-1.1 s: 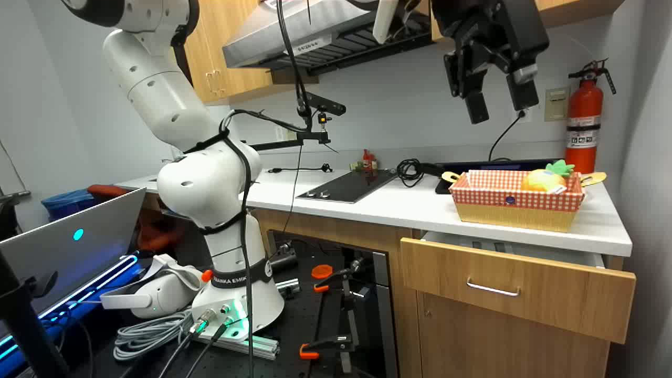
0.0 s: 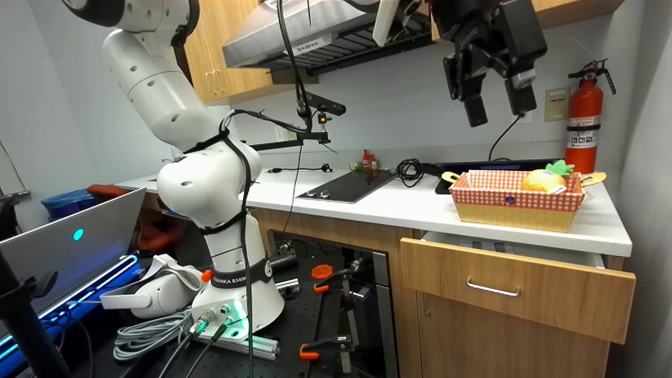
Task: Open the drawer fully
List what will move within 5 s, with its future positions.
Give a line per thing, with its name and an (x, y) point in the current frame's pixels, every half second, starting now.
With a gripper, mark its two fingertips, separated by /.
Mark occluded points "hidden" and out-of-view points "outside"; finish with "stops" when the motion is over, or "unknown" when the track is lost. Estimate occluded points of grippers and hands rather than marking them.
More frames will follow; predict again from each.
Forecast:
gripper: (526, 110)/(483, 124) (497, 153)/(466, 151) (479, 180)/(461, 170) (477, 183)/(460, 172) (482, 211)/(466, 197) (481, 237)/(471, 221) (482, 258)/(476, 238) (485, 259)/(480, 239) (486, 265)/(485, 243) (483, 261)/(488, 236) (479, 260)/(483, 234)

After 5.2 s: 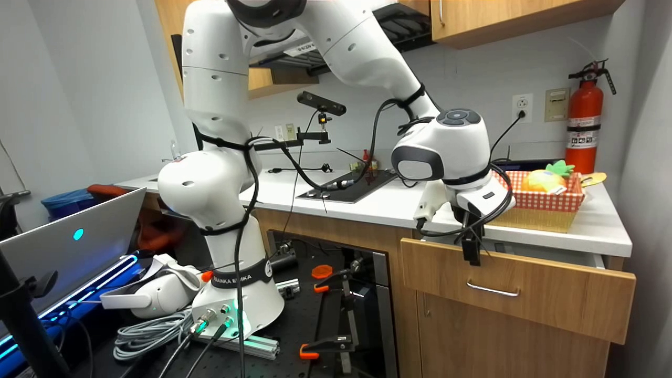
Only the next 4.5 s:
wooden drawer with metal handle: (516, 283) (516, 283) (515, 293) (512, 306) (510, 314) stops
gripper: (475, 263)/(479, 236) (470, 278)/(472, 250) (471, 295)/(472, 265) (479, 338)/(477, 302) (499, 347)/(492, 307) (546, 302)/(528, 265) (596, 211)/(565, 187) (568, 149)/(537, 137) (549, 136)/(518, 127) (549, 136)/(518, 127)

